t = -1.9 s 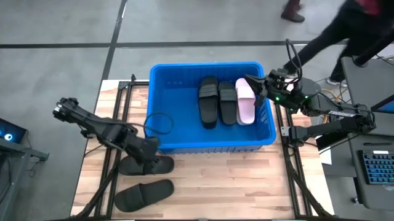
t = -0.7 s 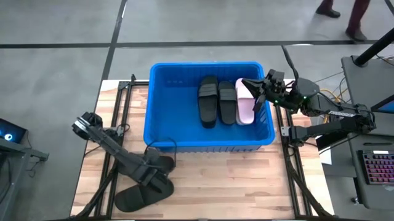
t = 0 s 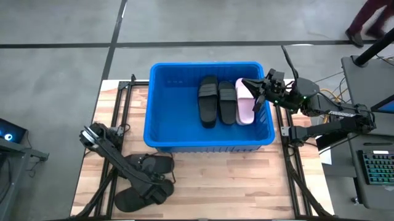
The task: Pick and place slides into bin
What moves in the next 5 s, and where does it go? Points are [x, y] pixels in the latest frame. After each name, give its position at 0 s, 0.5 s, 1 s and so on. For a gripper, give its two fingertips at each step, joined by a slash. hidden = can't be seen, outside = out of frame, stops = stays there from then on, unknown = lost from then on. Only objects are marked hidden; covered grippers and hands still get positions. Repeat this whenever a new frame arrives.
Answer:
small black slide sandal: [147, 165] [147, 165] [146, 166] [145, 166] [146, 168] [149, 171] [158, 176] [179, 186] [195, 170] [201, 139] [197, 111]
robot's left gripper: [136, 171]/[150, 175] [130, 170]/[144, 171] [125, 170]/[139, 170] [130, 170]/[138, 171] [134, 170]/[135, 170] [137, 171]/[137, 171] [146, 174]/[146, 174] [179, 184]/[179, 184] [197, 161]/[197, 161] [202, 117]/[202, 117] [190, 88]/[190, 88]

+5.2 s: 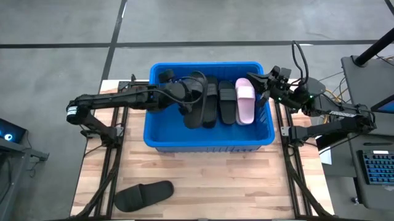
small black slide sandal: [195, 100] [187, 101] [185, 105] [184, 101] [186, 103] stops
robot's left gripper: [188, 85]/[188, 85] [180, 89]/[180, 89] [180, 92]/[180, 92] [179, 90]/[179, 90] [181, 91]/[181, 91] [185, 94]/[185, 94] [184, 93]/[185, 95] [183, 88]/[188, 99] [185, 92]/[188, 105] [187, 90]/[191, 104] [185, 94]/[189, 107]

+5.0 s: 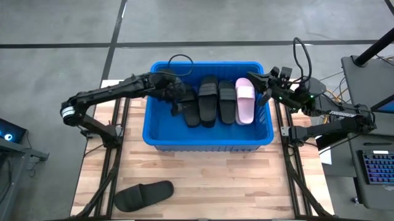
robot's left gripper: [185, 94]/[189, 107] [179, 94]/[185, 100] [183, 89]/[183, 98] [185, 127]/[192, 133] [171, 153]/[183, 161] [147, 173]/[164, 177] [136, 188]/[153, 190] [132, 193]/[147, 194] [124, 200]/[139, 201] [125, 198]/[136, 199] [135, 195]/[135, 195]
robot's right gripper: [247, 73]/[247, 73] [245, 74]/[245, 74] [244, 85]/[244, 85] [245, 89]/[245, 89] stops

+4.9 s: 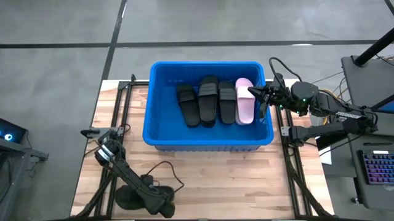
large black slide sandal: [145, 196] [158, 197] [185, 169] [213, 141] [201, 124] [190, 108] [184, 99] [188, 100] stops
robot's left gripper: [133, 197]/[134, 197] [156, 185]/[156, 185] [195, 163]/[195, 163] [212, 121]/[212, 121] [196, 90]/[196, 90] [181, 76]/[181, 76] [180, 84]/[180, 84] [186, 88]/[186, 88] [190, 88]/[190, 88] [190, 86]/[193, 92] [190, 85]/[195, 96]

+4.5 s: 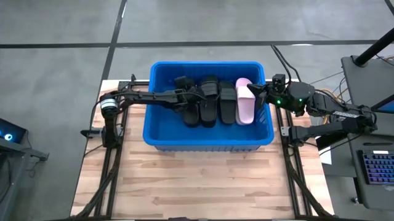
robot's left gripper: [190, 86]/[193, 92] [190, 85]/[195, 96] [191, 85]/[194, 98] [188, 88]/[191, 101] [189, 88]/[190, 100] [194, 90]/[196, 103] [199, 81]/[201, 92] [203, 81]/[203, 82] [202, 79]/[202, 79] [200, 82]/[200, 82] [192, 80]/[192, 80]
robot's right gripper: [247, 85]/[247, 85] [247, 85]/[247, 85] [247, 85]/[247, 85] [247, 85]/[247, 85] [247, 85]/[247, 85] [247, 85]/[247, 85] [246, 86]/[246, 86] [236, 92]/[236, 92] [253, 90]/[253, 90] [270, 99]/[270, 99] [275, 103]/[275, 103]

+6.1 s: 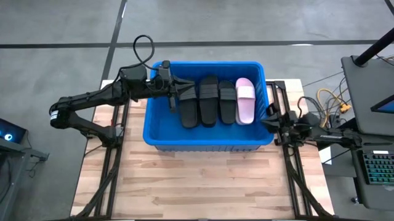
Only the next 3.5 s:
robot's left gripper: [194, 83]/[194, 83] [187, 88]/[187, 88] [163, 98]/[163, 98] [152, 109]/[152, 109] [153, 118]/[153, 118] [157, 125]/[157, 125] stops

